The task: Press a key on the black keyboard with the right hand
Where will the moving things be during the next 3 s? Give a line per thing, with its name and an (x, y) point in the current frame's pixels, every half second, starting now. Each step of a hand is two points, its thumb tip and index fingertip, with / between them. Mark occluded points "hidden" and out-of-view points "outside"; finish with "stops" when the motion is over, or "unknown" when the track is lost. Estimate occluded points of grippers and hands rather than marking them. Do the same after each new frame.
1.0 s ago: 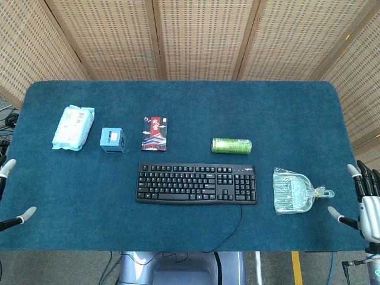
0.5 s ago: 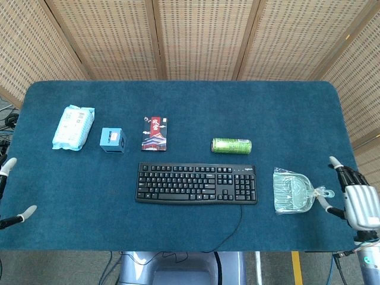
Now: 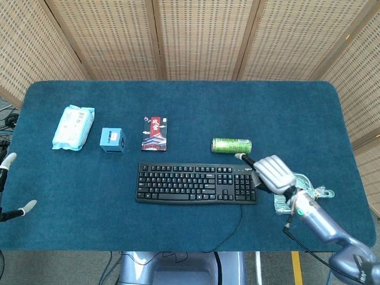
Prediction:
right robot hand: (253, 173)/(236, 156) (222, 177)/(210, 165) (216, 178)/(206, 168) (217, 179)/(207, 169) (217, 179)/(208, 170) (214, 170)/(203, 154) (247, 157)/(239, 132)

